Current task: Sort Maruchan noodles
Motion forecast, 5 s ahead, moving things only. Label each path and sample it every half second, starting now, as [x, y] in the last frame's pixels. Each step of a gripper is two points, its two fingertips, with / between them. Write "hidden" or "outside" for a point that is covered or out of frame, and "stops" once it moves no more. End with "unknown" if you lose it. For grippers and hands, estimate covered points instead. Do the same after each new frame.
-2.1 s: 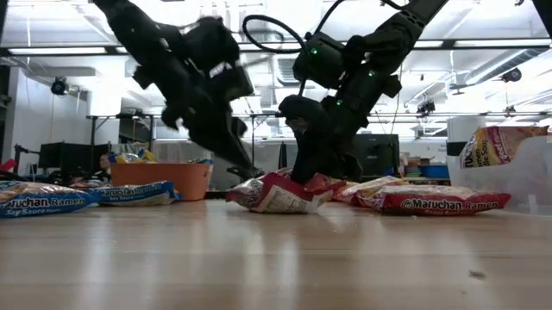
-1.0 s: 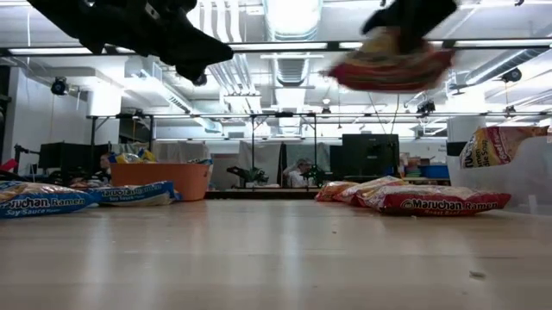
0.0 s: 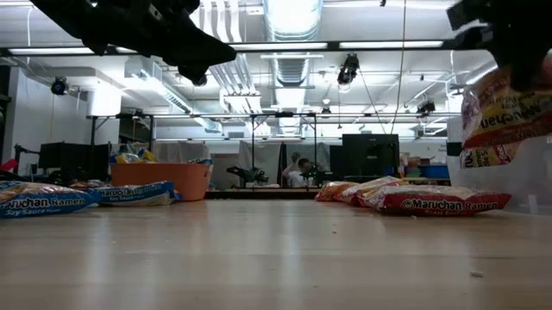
dark red ramen packet: [513, 107] [523, 146] [521, 149] [521, 149] [521, 149] [522, 166] stops
orange-red ramen packet: [379, 191] [379, 191] [379, 191] [379, 191] [379, 191] [379, 191] [379, 191] [379, 191] [379, 191] [374, 191] [340, 192]
robot's right gripper: [522, 85]/[518, 86] [545, 123]/[541, 123] [539, 126]/[535, 126] [538, 126]/[534, 126] [538, 126]/[534, 127] [544, 126]/[536, 127] [527, 119]/[518, 119] [416, 53]/[416, 53] [394, 154]/[394, 154] [398, 182]/[398, 182] [312, 152]/[312, 152]

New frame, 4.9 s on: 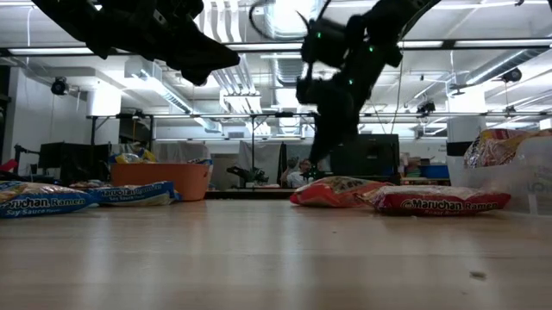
orange-red ramen packet: [340, 192] [340, 192] [303, 194] [303, 194] [303, 194] [304, 192] [307, 189] [308, 188] [309, 187] [310, 184] [310, 150]
robot's left gripper: [237, 60]/[235, 58] [238, 56]/[237, 53] [262, 67]/[261, 63] [270, 138]/[271, 134] [288, 147]/[290, 144] [279, 154]/[287, 145] [269, 179]/[289, 164] [280, 184]/[299, 167] [291, 180]/[301, 173] [296, 175]/[297, 174] [302, 130]/[302, 130]
robot's right gripper: [315, 161]/[315, 161] [355, 170]/[355, 170] [314, 168]/[314, 168] [315, 155]/[315, 155] [333, 170]/[333, 170] [334, 184]/[334, 184] [337, 203]/[337, 203] [337, 203]/[337, 203] [337, 203]/[337, 203] [341, 165]/[341, 165] [361, 106]/[361, 106]

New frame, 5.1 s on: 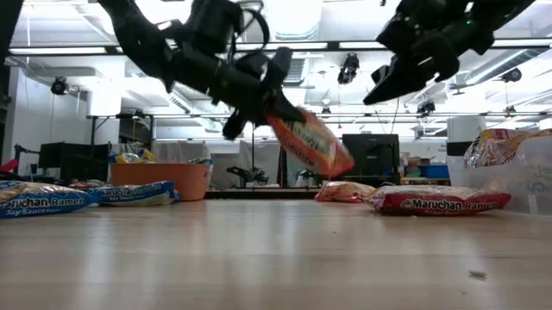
orange-red ramen packet: [310, 141] [235, 88] [159, 34] hidden hidden hidden hidden hidden hidden hidden hidden
robot's left gripper: [303, 119]/[303, 119] [309, 55]/[309, 55] [218, 6]/[218, 6] outside outside outside outside outside outside outside outside
robot's right gripper: [365, 100]/[365, 100] [369, 94]/[369, 94] [368, 98]/[368, 98] [368, 98]/[368, 98] [365, 94]/[365, 94] [359, 86]/[358, 86] stops

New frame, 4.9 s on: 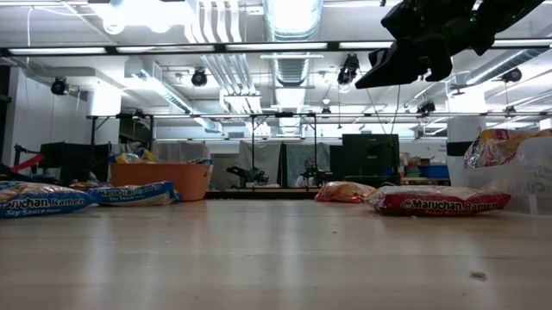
blue ramen packet: [132, 194] [132, 194] [132, 194] [132, 194] [132, 194] [132, 194] [132, 194] [132, 194] [132, 194] [137, 195] [167, 195]
robot's left gripper: outside outside outside outside outside outside [167, 4]/[167, 4] [164, 123]/[164, 123] [169, 171]/[169, 171] [164, 197]/[164, 197] [227, 170]/[227, 170]

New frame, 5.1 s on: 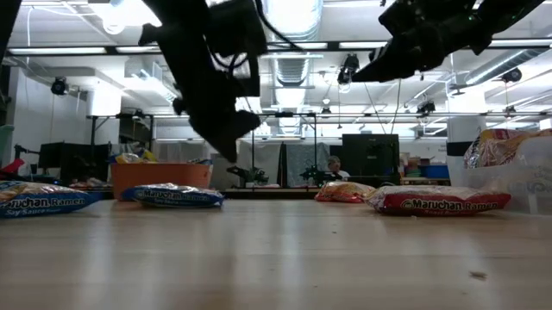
blue ramen packet: [172, 195] [172, 195] [172, 195] [175, 195] [180, 194] [184, 193] stops
robot's left gripper: [232, 160]/[232, 160] [206, 117]/[206, 117] [162, 136]/[162, 136] [152, 148]/[162, 143] [143, 167]/[162, 162] [146, 171]/[167, 163] [150, 187]/[173, 179] [158, 189]/[178, 182] [162, 188]/[176, 184] [168, 186]/[171, 185] [175, 146]/[175, 146]
robot's right gripper: [353, 78]/[353, 78] [339, 61]/[339, 61] [289, 110]/[289, 110] [239, 146]/[239, 146] [213, 176]/[213, 176] [222, 200]/[222, 200] [221, 206]/[221, 206] [220, 206]/[220, 206] [220, 206]/[220, 206] [219, 204]/[219, 204] [220, 173]/[220, 173]

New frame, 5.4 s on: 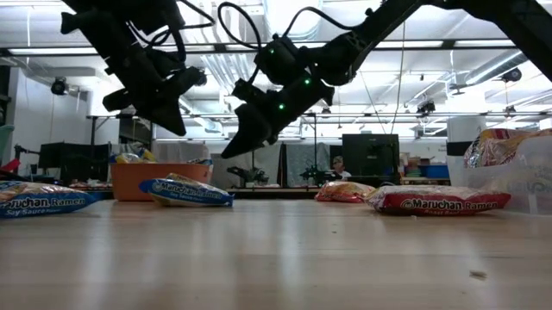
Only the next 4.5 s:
blue ramen packet: [185, 191] [186, 191] [186, 191] [187, 192] [187, 193] [191, 193] [196, 193] [207, 187] [208, 154] [208, 116]
robot's left gripper: [182, 134]/[182, 134] [170, 138]/[177, 137] [159, 148]/[176, 144] [162, 149]/[183, 144] [169, 174]/[191, 164] [163, 185]/[184, 174] [179, 201]/[199, 191] [201, 195]/[202, 194] [209, 141]/[209, 140] [199, 83]/[199, 83]
robot's right gripper: [229, 152]/[229, 152] [221, 195]/[221, 195] [224, 208]/[224, 208] [225, 209]/[225, 209] [224, 209]/[224, 209] [224, 209]/[224, 209] [224, 209]/[224, 209] [228, 203]/[228, 203] [252, 162]/[252, 162] [285, 132]/[285, 132]

